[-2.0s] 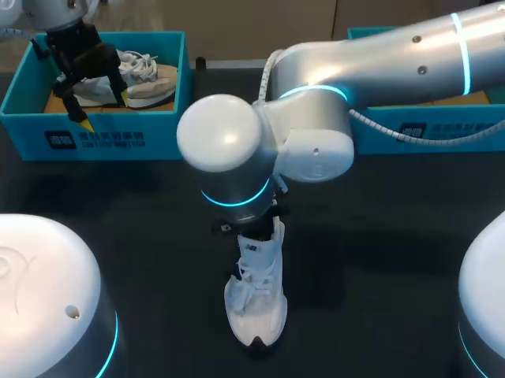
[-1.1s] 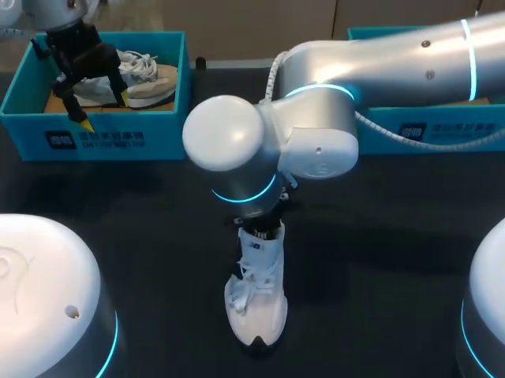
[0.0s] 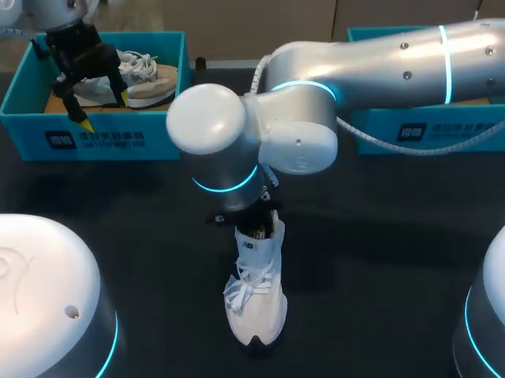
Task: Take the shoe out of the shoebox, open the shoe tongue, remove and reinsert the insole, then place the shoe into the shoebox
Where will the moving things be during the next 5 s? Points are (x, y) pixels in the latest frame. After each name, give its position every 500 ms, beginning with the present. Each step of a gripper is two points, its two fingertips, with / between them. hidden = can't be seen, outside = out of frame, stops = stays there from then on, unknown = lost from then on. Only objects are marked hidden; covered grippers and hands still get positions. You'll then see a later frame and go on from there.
robot's right gripper: (252, 232)/(252, 232) (255, 235)/(255, 235) (260, 229)/(260, 229) (244, 236)/(273, 237) (230, 241)/(274, 240) (232, 247)/(277, 245) (230, 261)/(276, 257) (224, 286)/(273, 278) (237, 281)/(258, 276) (251, 256)/(267, 254) (257, 240)/(271, 241)

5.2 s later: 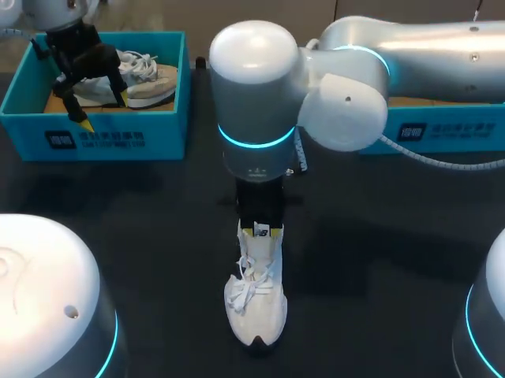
white sneaker: (256, 271) (256, 271) (256, 271) (256, 271) (256, 271) (256, 271) (256, 271) (256, 271) (256, 271) (257, 266) (262, 251)
robot's right gripper: (254, 234)/(269, 234) (251, 226)/(267, 227) (233, 203)/(278, 191) (233, 209)/(267, 183) (252, 204)/(266, 168) (255, 213)/(256, 174) (268, 213)/(269, 177) (262, 217)/(265, 182) (261, 219)/(265, 191) (264, 210)/(266, 202) (270, 190)/(271, 184)

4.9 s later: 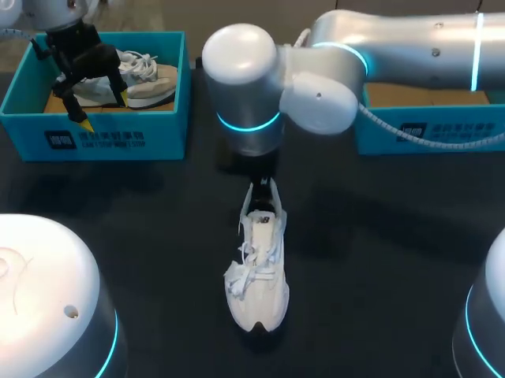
white sneaker: (259, 258) (273, 233) (301, 200) (348, 141) (385, 105) (410, 73) (434, 48) (454, 36) (470, 29) (469, 25) (458, 23)
robot's right gripper: (267, 197)/(268, 191) (280, 166)/(281, 160) (309, 145)/(309, 139) (347, 79)/(348, 74) (367, 64)/(367, 58) (411, 11)/(411, 5) (419, 1)/outside outside outside outside outside

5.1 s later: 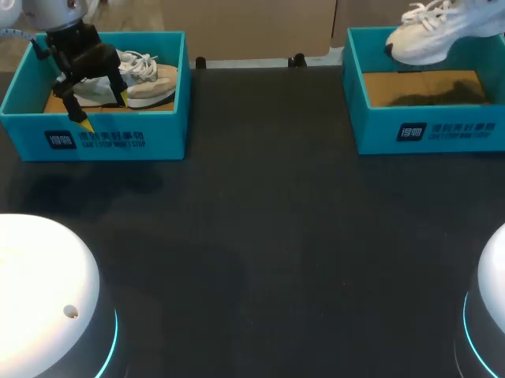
white sneaker: (455, 23) (448, 11) (447, 27) (444, 36) (438, 53) (437, 63) (438, 72) (438, 81) (437, 90) (441, 102) (437, 108)
robot's right gripper: outside outside outside outside (503, 44)/outside (500, 55)/outside (499, 63)/outside (503, 73)/outside (498, 86)/(503, 85) (503, 101)/outside (497, 109)/(503, 108)

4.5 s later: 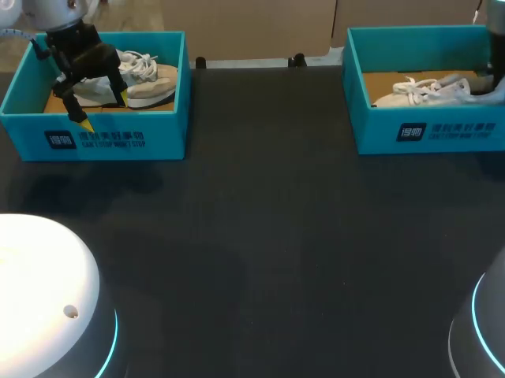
white sneaker: (441, 102) (437, 108) (434, 113) stops
robot's left gripper: (121, 107)/(92, 130) (121, 107)/(92, 130) (121, 107)/(92, 130) (121, 107)/(92, 130) (121, 107)/(92, 130) (121, 107)/(92, 130) (121, 107)/(92, 130) (121, 107)/(92, 130) (112, 106)/(81, 128) (91, 75)/(55, 92) (88, 72)/(50, 83)
robot's right gripper: (503, 101)/outside (497, 109)/(503, 108) (492, 116)/(498, 115) (487, 117)/outside (478, 100)/outside (480, 81)/outside (482, 87)/outside (479, 100)/outside stops

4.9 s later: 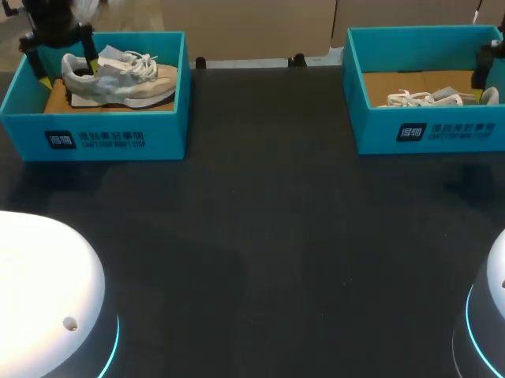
beige and grey sneaker: (118, 81) (118, 81) (118, 81) (118, 81) (118, 81) (118, 81) (118, 81) (119, 80) (116, 73) (112, 64) (105, 48)
robot's left gripper: (90, 73)/(53, 87) (86, 65)/(47, 65) (79, 60)/(43, 59) (83, 57)/(48, 56) (83, 64)/(49, 63) (83, 76)/(50, 74) (87, 81)/(54, 80) (78, 85)/(63, 85) (71, 85)/(64, 85) (64, 76)/(57, 76) (53, 55)/(46, 55)

